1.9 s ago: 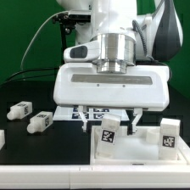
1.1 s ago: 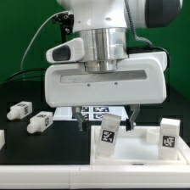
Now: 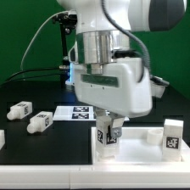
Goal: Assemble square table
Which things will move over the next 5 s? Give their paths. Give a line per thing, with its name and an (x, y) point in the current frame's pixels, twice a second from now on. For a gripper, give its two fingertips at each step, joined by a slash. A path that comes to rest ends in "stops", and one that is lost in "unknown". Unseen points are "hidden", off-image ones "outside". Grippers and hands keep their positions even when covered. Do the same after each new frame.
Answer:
gripper: (105, 132)/(113, 135) (109, 133)/(111, 137) (98, 127)/(126, 133) (85, 134)/(124, 132) (96, 133)/(113, 134) (100, 132)/(110, 136) (104, 132)/(105, 137) (98, 127)/(126, 133) (87, 132)/(125, 132) (92, 134)/(113, 134) (97, 133)/(110, 136)

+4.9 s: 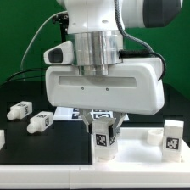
gripper: (96, 133)/(111, 136) (106, 133)/(107, 139) (103, 131)/(109, 139) (93, 132)/(121, 136) (83, 137)/(123, 135) (94, 136)/(111, 136) (97, 133)/(105, 137) (98, 132)/(99, 138) (94, 129)/(119, 136) (90, 135)/(129, 135) (97, 135)/(120, 135)

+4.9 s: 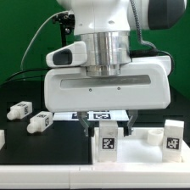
white table leg with tags: (108, 142) (105, 142) (101, 141) (106, 140) (105, 141) stops
white table leg with tags: (173, 141) (172, 141) (167, 140) (171, 140) (170, 141) stops
white square tabletop: (137, 151) (136, 150) (132, 150) (136, 149) (135, 150) stops
gripper: (92, 136)/(125, 135) (96, 135)/(111, 136) (97, 133)/(106, 137) (109, 131)/(107, 137) (111, 132)/(103, 139) (124, 109)/(113, 120) (123, 113)/(112, 124) (135, 105)/(134, 116) (136, 106)/(134, 117) (127, 123)/(126, 133) (128, 131)/(128, 141)

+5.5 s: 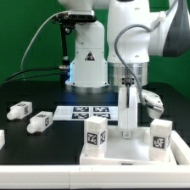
white table leg with tags: (95, 138) (98, 137) (114, 137) (135, 124) (155, 112) (143, 108) (124, 103) hidden hidden hidden hidden
white table leg with tags: (160, 141) (161, 134) (156, 122) (141, 110) (126, 97) (105, 98) (79, 97) (62, 98) (78, 104) (83, 106) (99, 111)
white square tabletop: (128, 148) (125, 145) (118, 141) (117, 135) (116, 129) (108, 128) (97, 125) (93, 125) (112, 133) (118, 135) (133, 141)
gripper: (127, 134)/(128, 137) (114, 131)/(114, 132) (93, 130)/(94, 131) (80, 133)/(82, 133) (78, 134)/(80, 134) (78, 137)/(79, 137) (87, 138)/(88, 137) (103, 141)/(102, 140) (124, 149)/(123, 148) (121, 152)/(121, 151) (138, 159)/(137, 158)

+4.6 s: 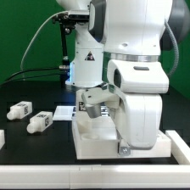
white table leg with tags: (83, 107) (103, 112) (102, 115) (102, 119) stops
white square tabletop: (118, 136) (137, 142) (136, 145) (135, 150) stops
gripper: (122, 152)/(121, 151) (140, 160)/(140, 159) (138, 163)/(138, 162) (135, 158)/(132, 149) (117, 146)/(123, 133) (66, 120)/(90, 110) (56, 116)/(89, 110) (31, 98)/(67, 98) (26, 103)/(58, 103) (22, 107)/(51, 108) (28, 118)/(53, 119)

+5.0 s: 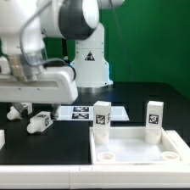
white table leg with tags: (40, 122) (42, 122) (54, 118) (56, 111) (56, 112) (56, 112) (55, 112) (56, 115) (56, 118) stops
gripper: (28, 118)/(53, 119) (41, 120)/(61, 121) (52, 116)/(63, 116) (49, 112)/(60, 109) (61, 114)/(68, 110) (49, 115)/(50, 111) (48, 117)/(44, 113) (49, 122)/(40, 119) (55, 123)/(45, 120) (53, 113)/(37, 105) (60, 115)/(62, 107)

